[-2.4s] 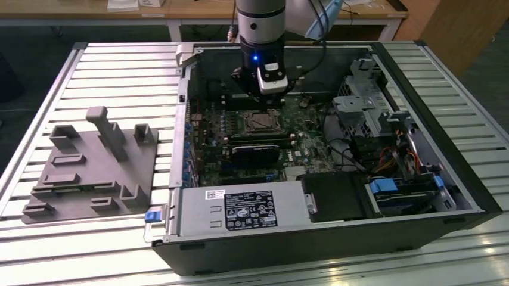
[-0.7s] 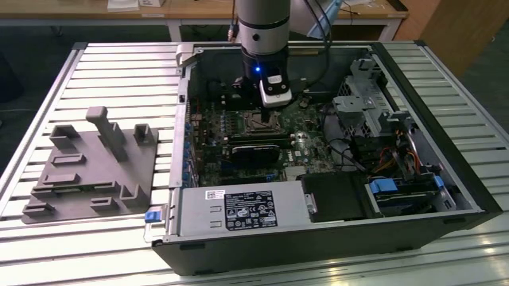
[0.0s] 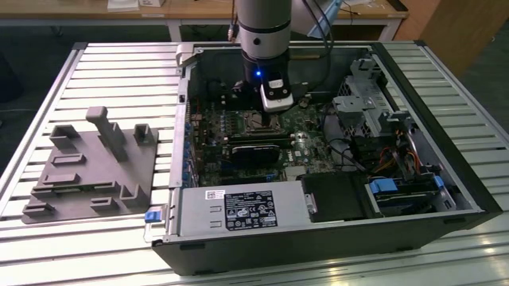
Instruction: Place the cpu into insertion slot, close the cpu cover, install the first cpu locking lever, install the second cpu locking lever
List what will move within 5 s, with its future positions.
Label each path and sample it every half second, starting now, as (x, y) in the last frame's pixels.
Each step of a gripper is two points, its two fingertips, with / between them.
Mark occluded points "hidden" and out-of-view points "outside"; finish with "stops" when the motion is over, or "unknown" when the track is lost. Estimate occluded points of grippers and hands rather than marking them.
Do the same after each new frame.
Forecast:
metal cpu locking lever: (268, 126) (268, 126) (267, 126) (265, 127) (264, 128) (263, 128) (262, 129) stops
gripper: (267, 127)/(267, 127) (266, 127)/(266, 127) (263, 128)/(263, 128) (260, 128)/(260, 128) (258, 128)/(258, 128) (258, 128)/(257, 128) (257, 129)/(256, 129) (255, 130)/(255, 130) (254, 132)/(254, 132) stops

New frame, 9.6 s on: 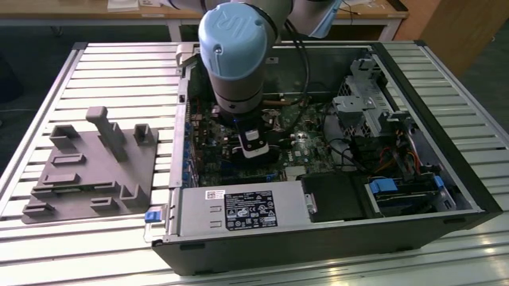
gripper: (245, 137)/(245, 136) (244, 136)/(244, 136) (245, 132)/(244, 132) (245, 127)/(245, 126) (245, 126)/(245, 126) (249, 129)/(249, 129) (256, 129)/(256, 129) (260, 129)/(260, 129) (260, 125)/(260, 125) (262, 123)/(262, 123) (262, 119)/(262, 119)

